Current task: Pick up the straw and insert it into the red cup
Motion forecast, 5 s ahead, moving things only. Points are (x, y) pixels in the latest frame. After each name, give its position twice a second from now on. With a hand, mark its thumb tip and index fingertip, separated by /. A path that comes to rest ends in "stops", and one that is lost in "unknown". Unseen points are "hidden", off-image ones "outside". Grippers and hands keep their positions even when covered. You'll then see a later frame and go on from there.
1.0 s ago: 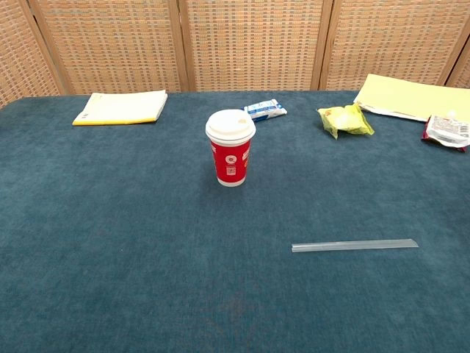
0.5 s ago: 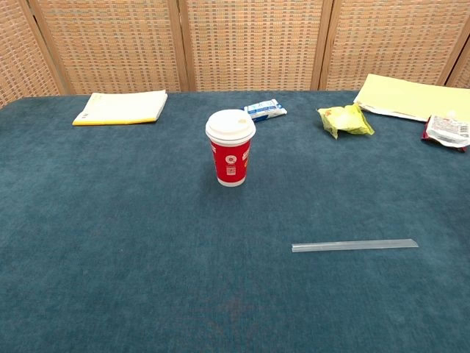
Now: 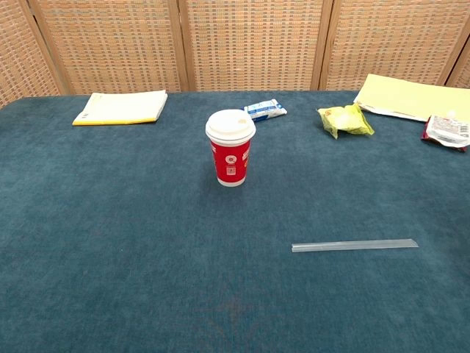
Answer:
clear plastic straw: (355, 246) (355, 246) (355, 246) (355, 246) (355, 246) (355, 246) (355, 246) (353, 246) (347, 205) (345, 49) (314, 19)
five-fingered robot hand: outside (386, 183)/(377, 141) (342, 202)/(339, 175) (325, 224)/(323, 203) (329, 245)/(325, 226) (328, 254)/(325, 238) (325, 255)/(325, 242) (322, 252)/(322, 243) (319, 204)/(319, 196) (327, 22)/(331, 12) (308, 4)/(313, 2)

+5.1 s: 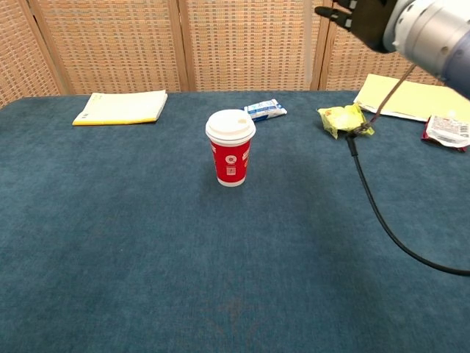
clear plastic straw: (308, 13) (263, 23) (247, 21) (248, 27) (239, 44) (239, 52) (242, 57) (244, 63) (244, 63) (245, 74) (241, 112)
five-fingered robot hand: (305, 0)/(309, 0) (260, 0)/(265, 0) (246, 0)/(251, 0) (249, 2)/(254, 1) (238, 7)/(244, 4) (239, 15)/(245, 13) (241, 22)/(247, 20) (243, 28)/(249, 26) (243, 28)/(249, 26) (243, 29)/(249, 27) (232, 32)/(242, 26)

